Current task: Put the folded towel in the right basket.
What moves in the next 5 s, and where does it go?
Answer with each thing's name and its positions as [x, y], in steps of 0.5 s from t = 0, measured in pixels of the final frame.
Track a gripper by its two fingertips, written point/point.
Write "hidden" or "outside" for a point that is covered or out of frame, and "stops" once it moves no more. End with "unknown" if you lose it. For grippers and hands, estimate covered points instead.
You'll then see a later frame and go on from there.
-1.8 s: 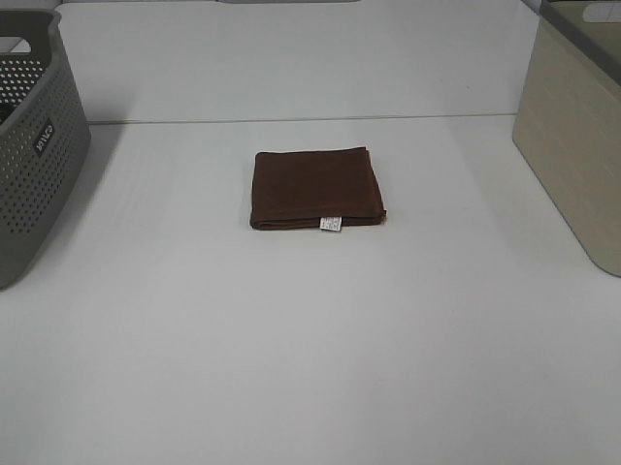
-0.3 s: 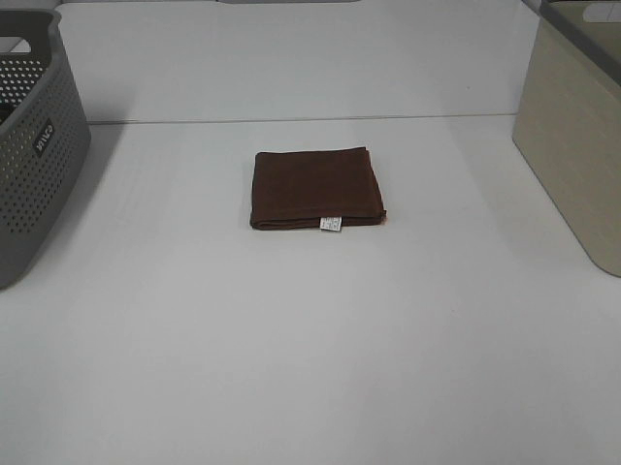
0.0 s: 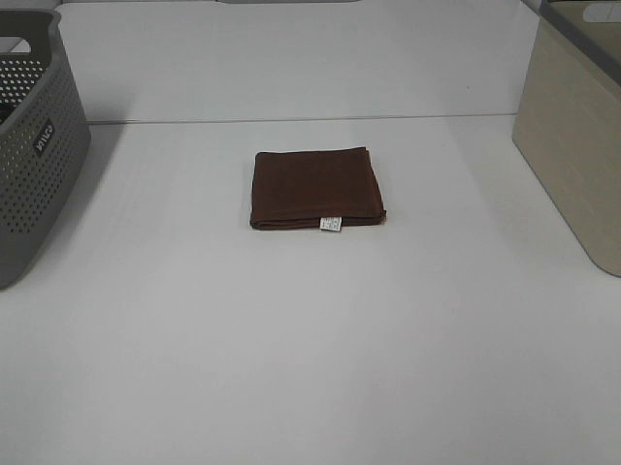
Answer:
black robot gripper: outside outside outside outside outside outside outside [384, 82]/[441, 97] [359, 156]/[408, 170] [349, 177]/[394, 190] [344, 184]/[375, 192]

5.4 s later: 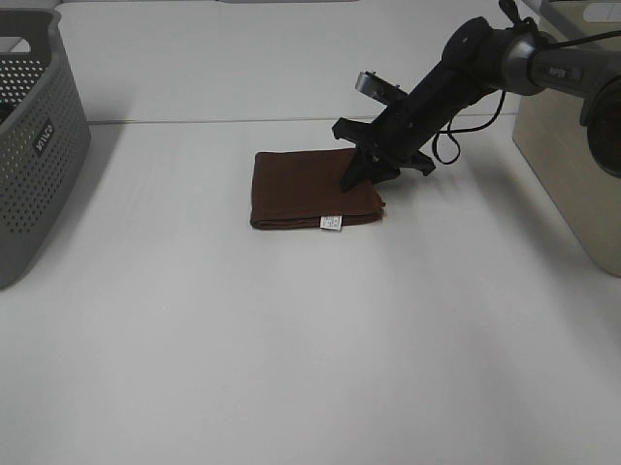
folded brown towel: [315, 189] [358, 105] [432, 21] hidden hidden [613, 25] hidden hidden hidden hidden hidden
black robot gripper: [343, 190]/[351, 187] [349, 90]/[355, 88] outside outside outside outside outside outside outside outside outside

